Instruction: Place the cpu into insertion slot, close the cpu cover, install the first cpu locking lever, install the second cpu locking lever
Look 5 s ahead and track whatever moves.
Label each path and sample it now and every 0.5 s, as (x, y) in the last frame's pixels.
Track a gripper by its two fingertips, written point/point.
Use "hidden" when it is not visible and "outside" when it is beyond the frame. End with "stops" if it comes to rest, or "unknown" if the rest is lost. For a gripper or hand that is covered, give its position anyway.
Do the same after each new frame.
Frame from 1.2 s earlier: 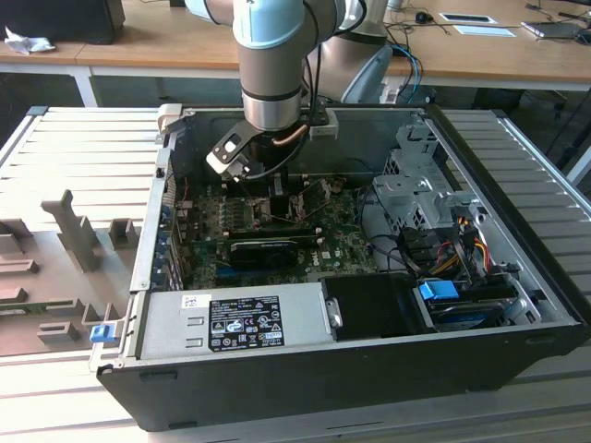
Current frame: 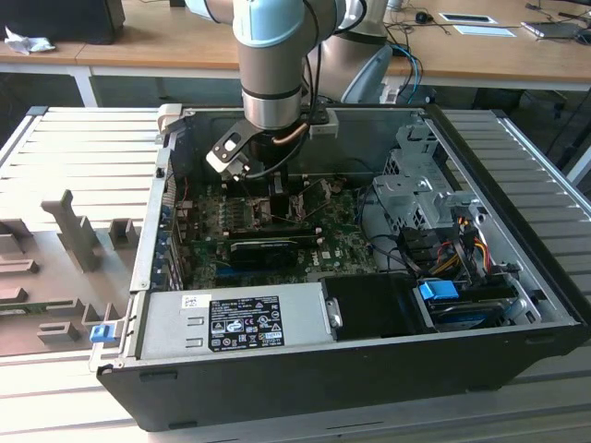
gripper: (281, 228)/(278, 206) (281, 227)/(278, 204) (281, 225)/(278, 203) (280, 218)/(279, 210) (279, 213)/(279, 213) (279, 212)/(279, 212) (279, 211)/(279, 211) (283, 210)/(283, 209) (283, 205)/(283, 205) (283, 200)/(283, 200) (284, 197)/(284, 196)

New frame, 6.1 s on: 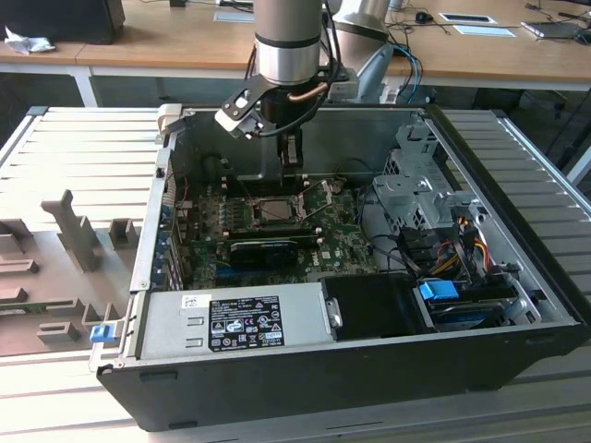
gripper: (292, 192)/(292, 192) (292, 189)/(292, 189) (296, 188)/(296, 188) (298, 185)/(298, 185) (304, 185)/(304, 184) (311, 184)/(311, 184) (316, 184)/(316, 184) (321, 184)/(321, 183) (328, 183)/(328, 183) (333, 183)/(333, 182) (337, 183)/(337, 183)

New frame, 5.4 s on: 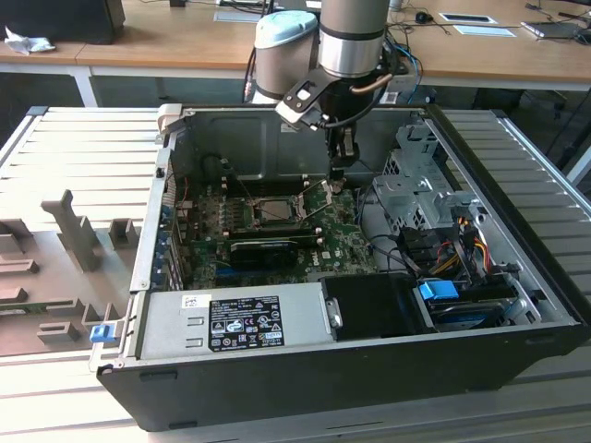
gripper: (337, 185)/(337, 185) (337, 187)/(337, 186) (340, 187)/(340, 187) (344, 191)/(344, 191) (347, 196)/(346, 195) (346, 198)/(346, 198) (344, 199)/(343, 198) (341, 198)/(341, 198) (338, 194)/(338, 194) (332, 194)/(332, 194) (330, 194)/(330, 194)

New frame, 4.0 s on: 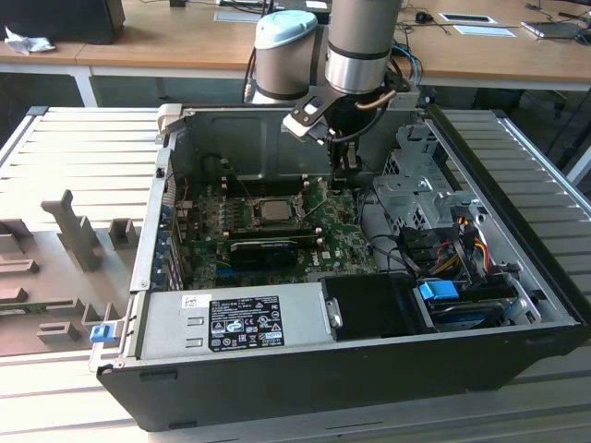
metal cpu socket cover: (312, 197) (310, 196) (308, 195) (307, 195) (303, 194) (299, 193) (291, 195) (276, 210) stops
gripper: (338, 194)/(338, 194) (332, 194)/(332, 194) (330, 194)/(330, 194) (325, 194)/(325, 194) (318, 195)/(318, 194) (311, 195)/(311, 195) (305, 195)/(305, 195) (299, 196)/(299, 196) (292, 197)/(292, 196) (288, 198)/(288, 197) (282, 200)/(282, 199)

